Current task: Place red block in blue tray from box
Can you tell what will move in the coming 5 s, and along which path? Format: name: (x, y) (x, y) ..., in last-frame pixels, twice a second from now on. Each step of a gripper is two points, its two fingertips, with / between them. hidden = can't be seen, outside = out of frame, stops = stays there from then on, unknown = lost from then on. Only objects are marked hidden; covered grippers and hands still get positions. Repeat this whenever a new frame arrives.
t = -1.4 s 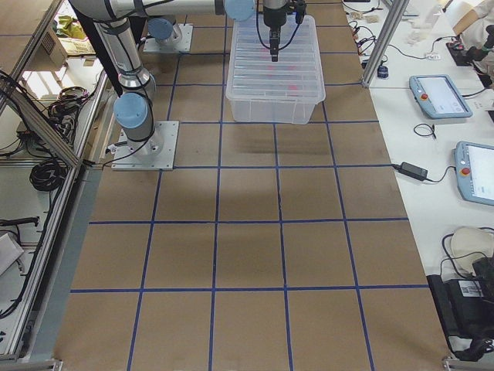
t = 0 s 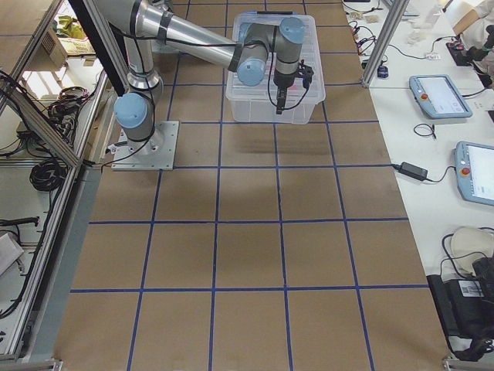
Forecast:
clear plastic box lid: (276, 56) (276, 61) (276, 68) (276, 77) (275, 84) (275, 88) (274, 92) stops
robot's left gripper: outside outside outside outside outside outside (267, 0)/(266, 10) (266, 15)/(265, 25) (265, 24)/(264, 33) (263, 37)/(262, 46) (262, 42)/(261, 51)
robot's right gripper: (280, 97)/(279, 113) (281, 106)/(281, 122) (283, 117)/(283, 135) (282, 128)/(282, 147) (282, 136)/(281, 155) (280, 141)/(280, 161) (279, 145)/(279, 166) (283, 143)/(283, 163) (291, 113)/(293, 134) (285, 79)/(285, 99) (283, 45)/(280, 62)

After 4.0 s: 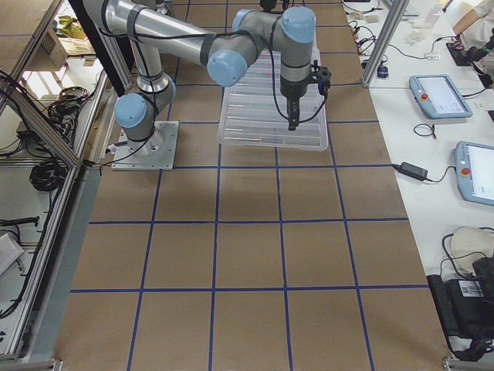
robot's left gripper: (265, 25)/(264, 34) (263, 37)/(262, 46) (262, 42)/(261, 51) (263, 45)/(262, 54) (263, 46)/(262, 55) (263, 49)/(262, 56) (263, 52)/(263, 55) (265, 51)/(265, 54) (272, 37)/(271, 40) (277, 4)/(278, 6) outside
robot's right gripper: (291, 111)/(293, 132) (285, 77)/(285, 97) (282, 44)/(279, 61) (278, 39)/(275, 55) (277, 39)/(274, 54) (276, 44)/(273, 58) (276, 46)/(273, 60) (276, 47)/(273, 62) (279, 44)/(278, 60) stops

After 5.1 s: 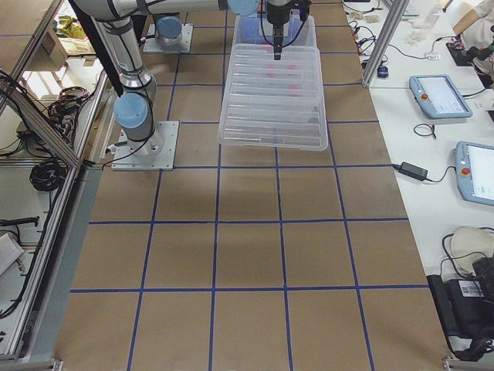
robot's left gripper: outside (271, 1)/(271, 3) (271, 13)/(272, 15) (271, 20)/(271, 22) (270, 21)/(271, 23) (271, 17)/(272, 22) outside/(277, 0) outside outside outside outside

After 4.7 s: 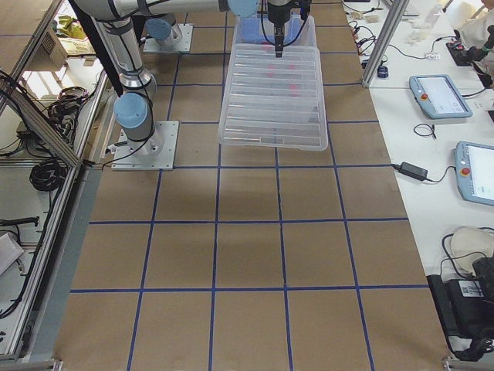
robot's right gripper: (279, 40)/(279, 56) (279, 40)/(279, 56) (279, 40)/(279, 57) (279, 41)/(279, 57) (281, 43)/(281, 59) (286, 66)/(287, 84) (281, 108)/(284, 129) (271, 144)/(275, 167) (272, 158)/(275, 180) (274, 151)/(276, 173) (277, 138)/(280, 159)

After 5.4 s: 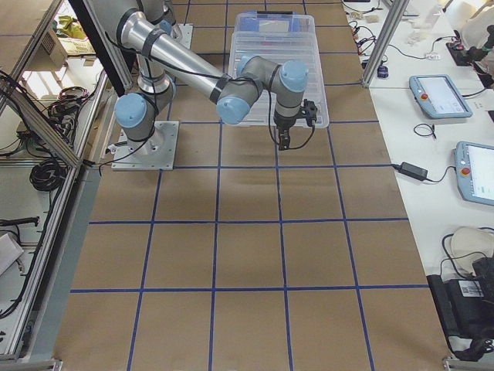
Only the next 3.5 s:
clear plastic box lid: (276, 77) (276, 65) (276, 59) stops
robot's right gripper: (280, 127)/(282, 147) (282, 114)/(283, 133) (282, 104)/(283, 123) (283, 102)/(283, 121) (284, 102)/(285, 120) (291, 97)/(293, 116) (287, 71)/(289, 90) (280, 44)/(279, 61)

